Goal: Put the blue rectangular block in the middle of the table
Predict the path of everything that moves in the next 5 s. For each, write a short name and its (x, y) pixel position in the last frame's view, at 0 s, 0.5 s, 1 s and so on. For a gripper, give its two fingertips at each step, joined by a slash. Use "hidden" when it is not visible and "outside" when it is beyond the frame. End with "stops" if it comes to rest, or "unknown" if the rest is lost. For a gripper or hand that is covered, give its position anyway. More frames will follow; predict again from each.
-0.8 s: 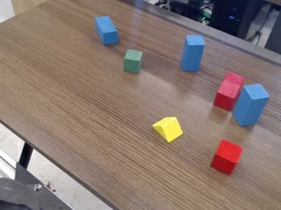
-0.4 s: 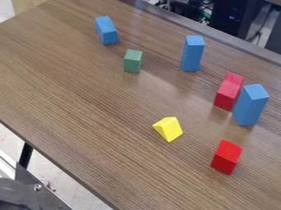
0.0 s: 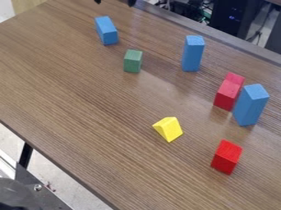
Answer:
blue rectangular block: (193, 53) (193, 53) (193, 53) (193, 53) (193, 53) (193, 53) (193, 53) (193, 53) (192, 53) (190, 53) (185, 41)
black robot gripper: (98, 4)/(131, 6) (99, 1)/(132, 2) outside (142, 10)/(180, 14) (160, 19)/(195, 22) (167, 29)/(200, 33) (171, 33)/(203, 37) (174, 37)/(206, 41) (179, 42)/(205, 45) (181, 45)/(203, 47) (175, 32)/(198, 34)

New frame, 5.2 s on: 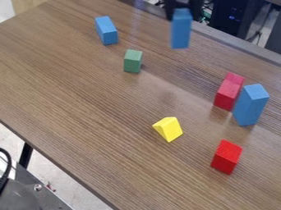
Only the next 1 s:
blue rectangular block: (181, 28) (138, 30) (98, 49)
black robot gripper: (170, 20)/(195, 22) (123, 22)/(150, 20) (82, 42)/(110, 39)

